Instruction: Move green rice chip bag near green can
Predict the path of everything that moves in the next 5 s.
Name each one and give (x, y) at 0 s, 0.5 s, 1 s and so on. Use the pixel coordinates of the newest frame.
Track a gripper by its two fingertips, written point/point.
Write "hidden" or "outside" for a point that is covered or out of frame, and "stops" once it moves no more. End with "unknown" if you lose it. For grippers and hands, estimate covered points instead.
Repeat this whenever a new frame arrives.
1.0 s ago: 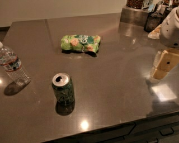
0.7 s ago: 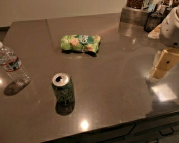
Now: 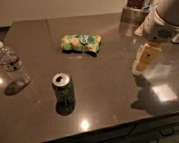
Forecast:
green rice chip bag: (81, 44) (81, 44) (81, 44) (81, 44) (81, 44) (81, 44) (81, 44) (80, 44) (78, 44) (79, 49) (81, 54)
robot gripper: (136, 73)/(136, 33) (118, 63)/(123, 32) (105, 57)/(114, 32) (93, 53)/(104, 31) (83, 52)/(95, 32) (77, 51)/(89, 33) (75, 52)/(86, 35) (77, 51)/(85, 39) (80, 48)/(84, 42) (84, 51)/(87, 46) (88, 53)/(90, 49)

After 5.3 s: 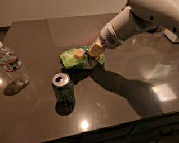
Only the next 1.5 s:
green rice chip bag: (82, 58) (83, 64) (82, 68) (80, 70)
robot gripper: (90, 55)/(92, 51) (90, 60)/(92, 56) (89, 65)/(91, 60) (86, 68)/(89, 62)

